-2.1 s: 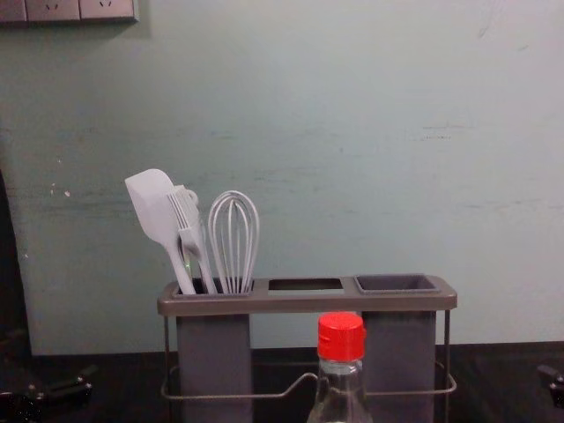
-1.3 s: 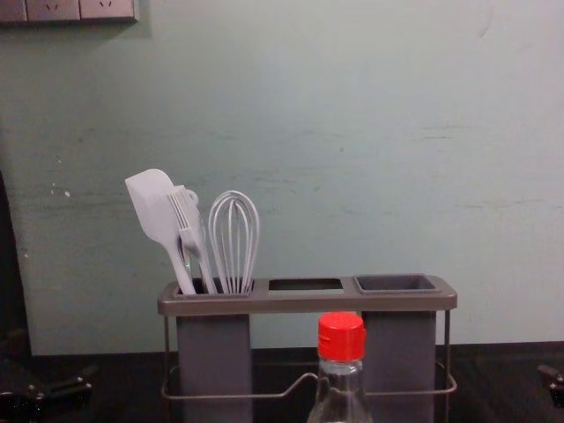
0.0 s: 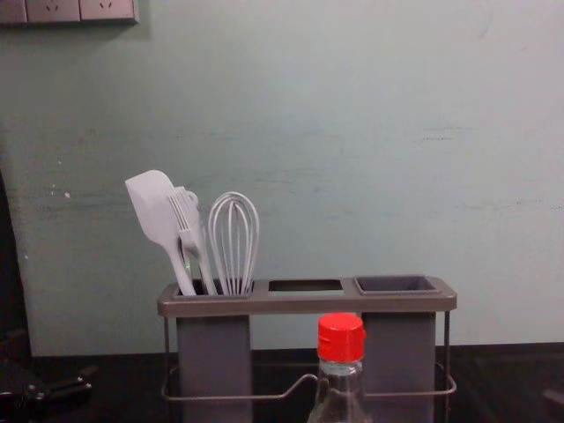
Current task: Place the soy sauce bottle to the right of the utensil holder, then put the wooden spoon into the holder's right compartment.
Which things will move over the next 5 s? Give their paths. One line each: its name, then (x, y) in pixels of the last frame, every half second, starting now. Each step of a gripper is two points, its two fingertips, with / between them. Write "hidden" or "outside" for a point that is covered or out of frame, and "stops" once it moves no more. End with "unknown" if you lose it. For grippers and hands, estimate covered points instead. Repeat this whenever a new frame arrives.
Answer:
soy sauce bottle with red cap: (340, 392) (340, 392) (340, 392) (340, 392) (340, 392) (340, 392) (345, 388) (367, 369) (456, 357) (540, 349) (538, 346)
robot's right gripper: (555, 404)/outside (460, 412)/(516, 349) (343, 387)/(403, 333) (290, 358)/(353, 313) (288, 358)/(351, 316) (289, 354)/(350, 315) (300, 343)/(334, 323) (324, 301)/(349, 288) (433, 278)/(456, 266) (527, 266)/(549, 256) (512, 265)/(534, 257)

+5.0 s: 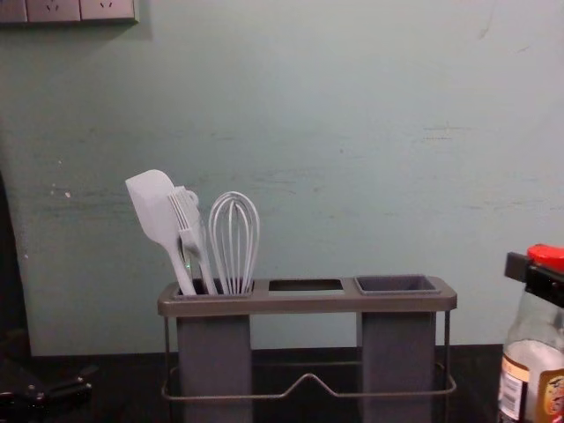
soy sauce bottle with red cap: (538, 346) (517, 347) (496, 349) (485, 350) (480, 351) stops
robot's right gripper: (512, 265)/(534, 257) (479, 273)/(501, 266) (468, 273)/(490, 266) (462, 272)/(484, 266) (456, 268)/(493, 259) (459, 229)/(519, 211) (461, 339)/(519, 302) (457, 393)/(512, 349) (458, 390)/(513, 346) outside/(514, 421) outside

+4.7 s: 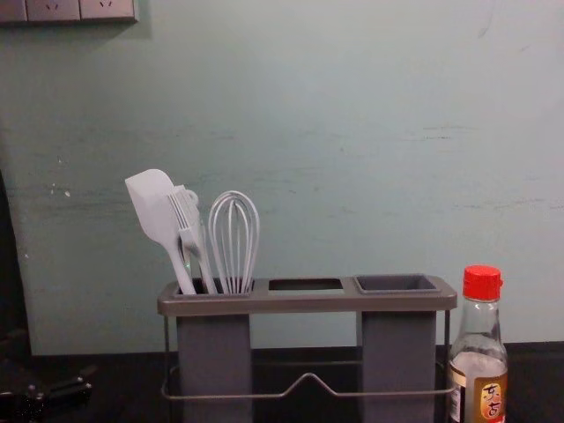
robot's right gripper: outside outside outside outside outside outside outside outside outside outside/(519, 403) (487, 291)/(539, 257)

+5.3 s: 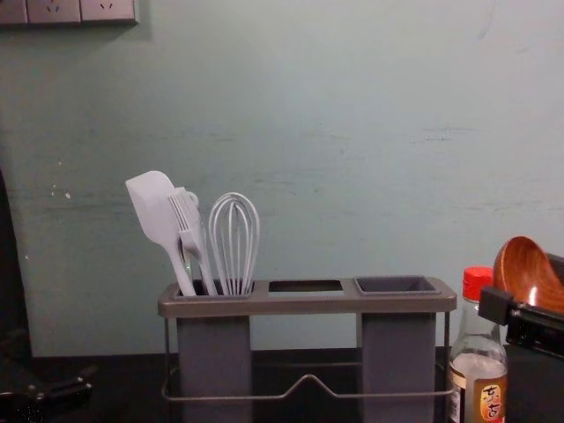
wooden spoon: (555, 323) (555, 320) (536, 286) (475, 219) (422, 155) (397, 143) (379, 160) (376, 186) (384, 216) (391, 246) (388, 267)
robot's right gripper: (485, 302)/(538, 268) (485, 299)/(538, 265) (471, 267)/(524, 236) (389, 156)/(443, 138) (343, 71)/(396, 66) (330, 38)/(381, 42) (319, 68)/(367, 73) (317, 112)/(365, 114) (325, 152)/(372, 152) (334, 167)/(381, 167) (331, 173)/(382, 172)

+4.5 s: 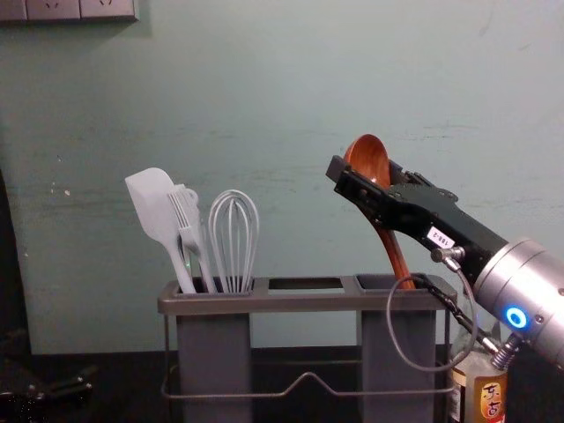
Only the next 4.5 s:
wooden spoon: (391, 246) (388, 267) (384, 287) (382, 304) stops
robot's right gripper: (334, 167)/(381, 167) (331, 173)/(382, 172) (329, 170)/(386, 169) (356, 112)/(414, 117) (532, 54)/outside outside (555, 294)/outside (538, 317)/outside (535, 342)/outside (535, 343)/outside

